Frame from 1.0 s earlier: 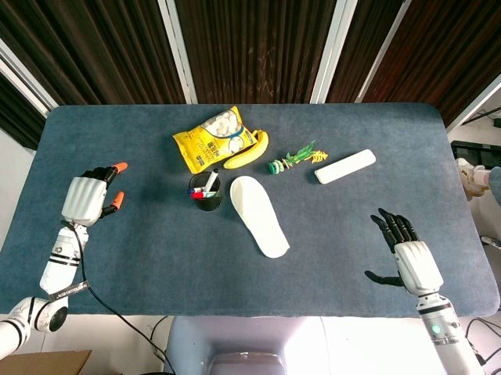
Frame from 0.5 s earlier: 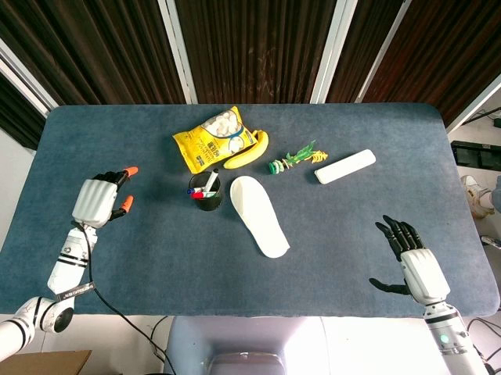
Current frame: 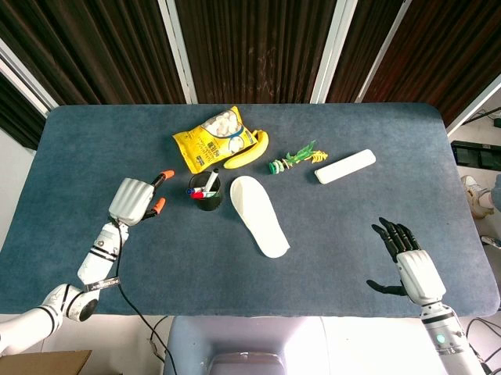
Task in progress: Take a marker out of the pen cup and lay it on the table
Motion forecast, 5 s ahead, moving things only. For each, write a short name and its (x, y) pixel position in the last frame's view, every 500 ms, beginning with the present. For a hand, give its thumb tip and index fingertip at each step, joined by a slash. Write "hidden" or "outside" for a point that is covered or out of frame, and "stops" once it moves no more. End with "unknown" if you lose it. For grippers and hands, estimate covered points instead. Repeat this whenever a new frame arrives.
blue-capped white marker: (202, 191) (202, 191) (203, 190) (203, 190) (204, 187) (201, 184) (185, 184) (163, 204) (175, 230) (196, 236) (202, 235)
left robot hand: (163, 199)/(173, 173) (182, 195)/(189, 180) (189, 195)/(196, 182) (193, 195)/(197, 185) (193, 193)/(196, 185) (188, 191)/(192, 184) (169, 193)/(172, 185) (151, 208)/(154, 201) (160, 231)/(164, 224) (182, 236)/(186, 228) (182, 233)/(186, 226)
right robot hand: (367, 282)/(372, 226) (367, 282)/(373, 226) (367, 281)/(373, 226) (368, 281)/(373, 226) (368, 282)/(373, 226) (365, 283)/(370, 227) (363, 284)/(367, 229) (362, 285)/(365, 229) (359, 286)/(361, 230) stops

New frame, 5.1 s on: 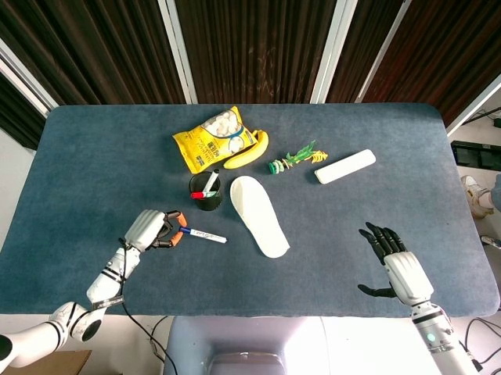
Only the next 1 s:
left robot hand: (181, 232)/(185, 225) (165, 230)/(172, 216) (139, 202)/(146, 177)

